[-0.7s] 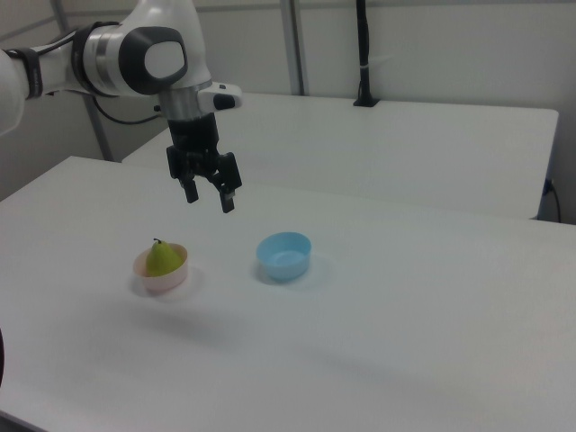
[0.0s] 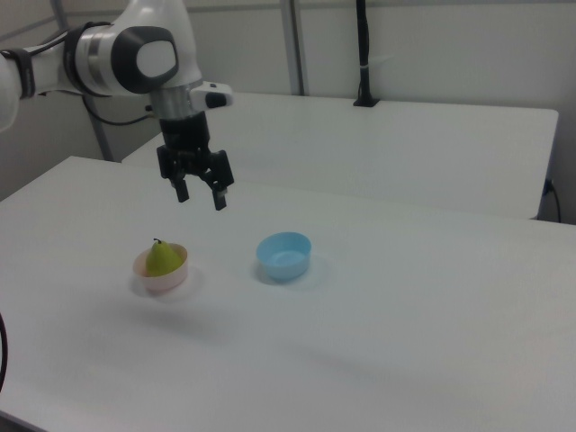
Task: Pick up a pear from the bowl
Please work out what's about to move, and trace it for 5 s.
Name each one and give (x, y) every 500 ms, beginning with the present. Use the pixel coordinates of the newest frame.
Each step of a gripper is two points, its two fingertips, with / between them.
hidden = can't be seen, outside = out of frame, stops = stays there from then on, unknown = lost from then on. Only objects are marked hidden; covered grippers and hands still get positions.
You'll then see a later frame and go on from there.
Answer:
green pear: (163, 259) (163, 259) (163, 259) (164, 260) (164, 257) (167, 242) (179, 242) (204, 261) (228, 280) (229, 285) (228, 289)
gripper: (221, 208)/(187, 201) (186, 215)/(151, 212) (174, 255)/(140, 254) (179, 264)/(146, 264) (178, 264)/(150, 263) (176, 248)/(148, 247) (204, 243)/(172, 242) (238, 269)/(205, 266) (245, 286)/(212, 283) (250, 258)/(211, 255) (228, 207)/(192, 203)

